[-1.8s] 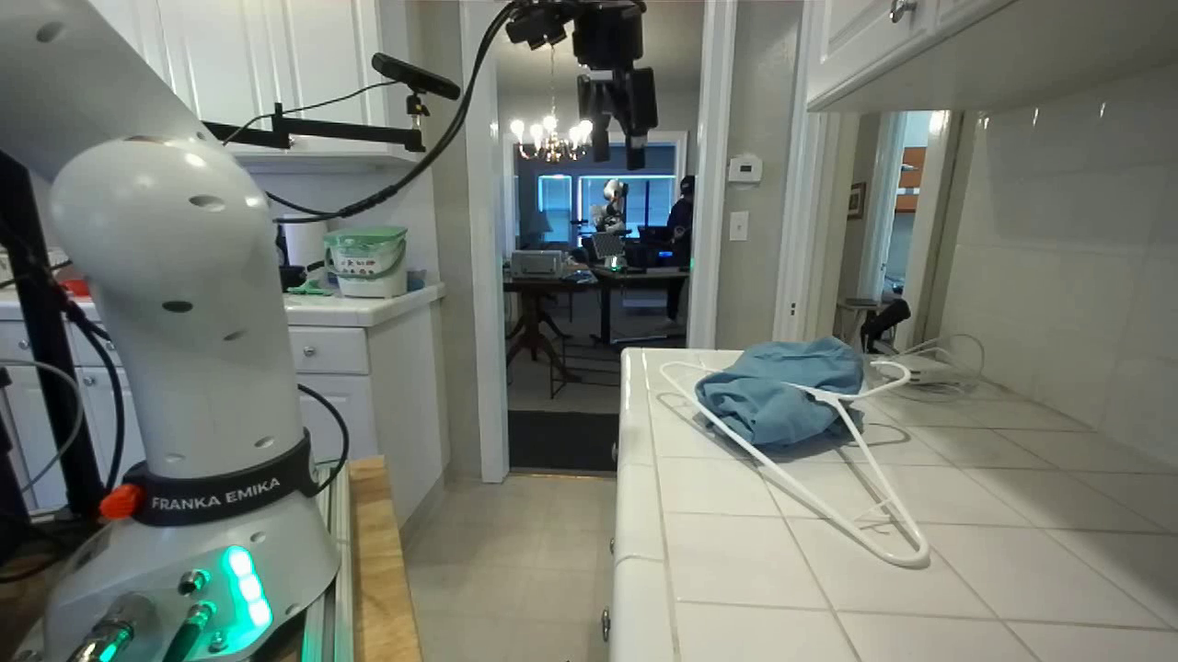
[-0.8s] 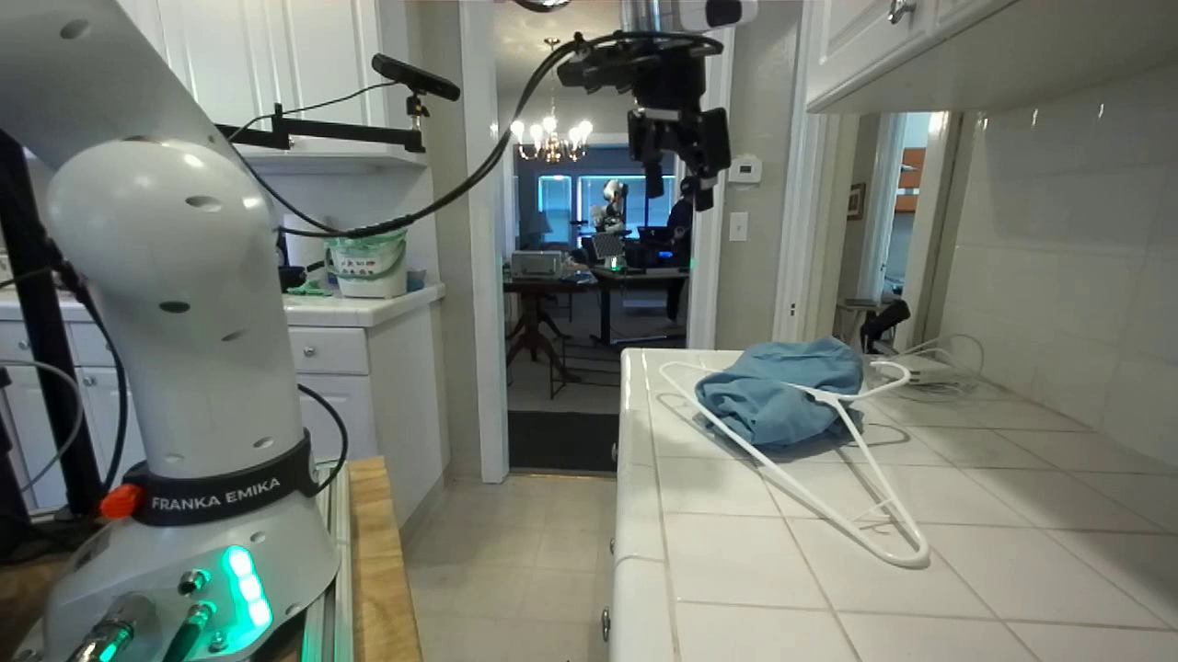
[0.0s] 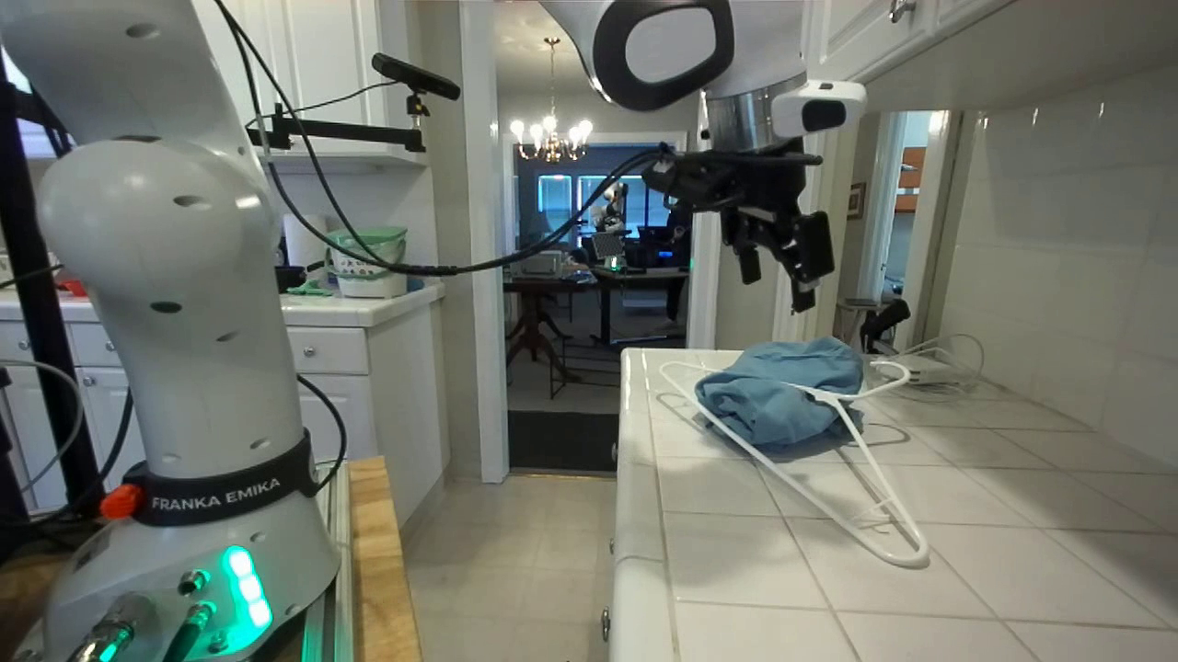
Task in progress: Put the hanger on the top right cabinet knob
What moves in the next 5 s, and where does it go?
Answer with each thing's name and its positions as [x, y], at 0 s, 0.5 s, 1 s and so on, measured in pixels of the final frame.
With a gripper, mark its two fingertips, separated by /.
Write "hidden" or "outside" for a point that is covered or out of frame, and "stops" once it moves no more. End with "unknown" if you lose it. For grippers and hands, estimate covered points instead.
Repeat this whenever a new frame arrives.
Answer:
white plastic hanger: [814, 441] [814, 441] [814, 441] [814, 441] [814, 441] [814, 441] [814, 441] [811, 435] [800, 404] [789, 372] [795, 352]
gripper: [804, 308]/[755, 283] [838, 372]/[792, 340] [841, 378]/[796, 345] [870, 397]/[826, 360] [887, 415]/[855, 388] [891, 407]/[859, 380] [878, 417]/[858, 398] [869, 408]/[860, 401] [870, 394]/[865, 390] [871, 329]/[867, 326] [843, 299]/[838, 297]

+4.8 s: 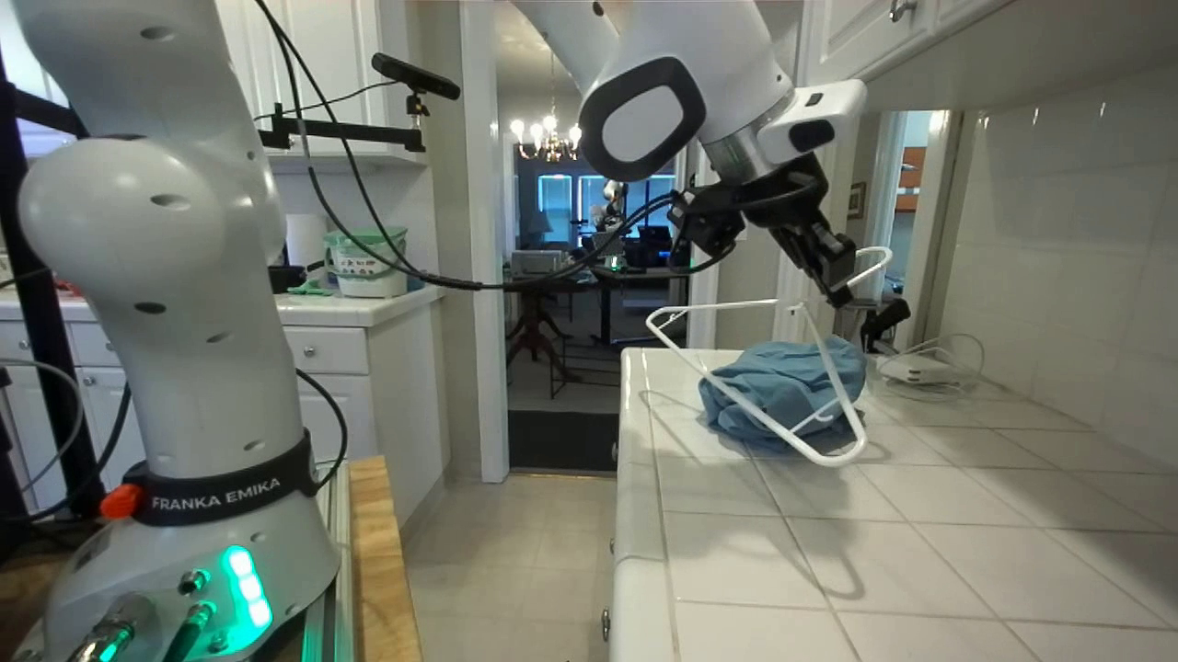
white plastic hanger: [782, 353] [814, 350] [863, 260] [912, 161] [946, 104] [955, 93] [972, 101] [972, 118] [975, 137] [945, 141] [973, 140]
gripper: [842, 303]/[837, 300] [866, 300]/[862, 297] [894, 187]/[888, 187] [936, 75]/[929, 78] outside outside [987, 1]/[980, 4] [972, 27]/[966, 30] [973, 42]/[959, 48] [970, 18]/[926, 40] [928, 51]/[881, 68]

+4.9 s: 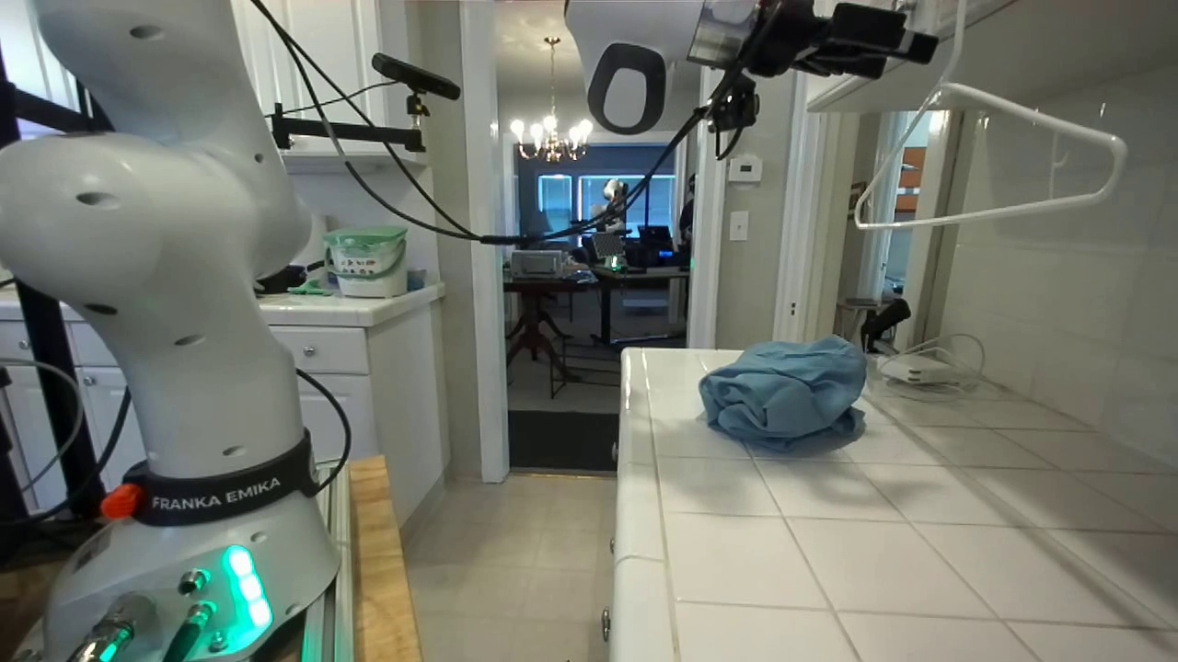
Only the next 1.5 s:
white plastic hanger: [977, 140] [943, 141] [950, 142] [959, 142]
gripper: [930, 50]/[882, 67] [889, 159]/[849, 165] [775, 300]/[747, 287] [708, 326]/[687, 314]

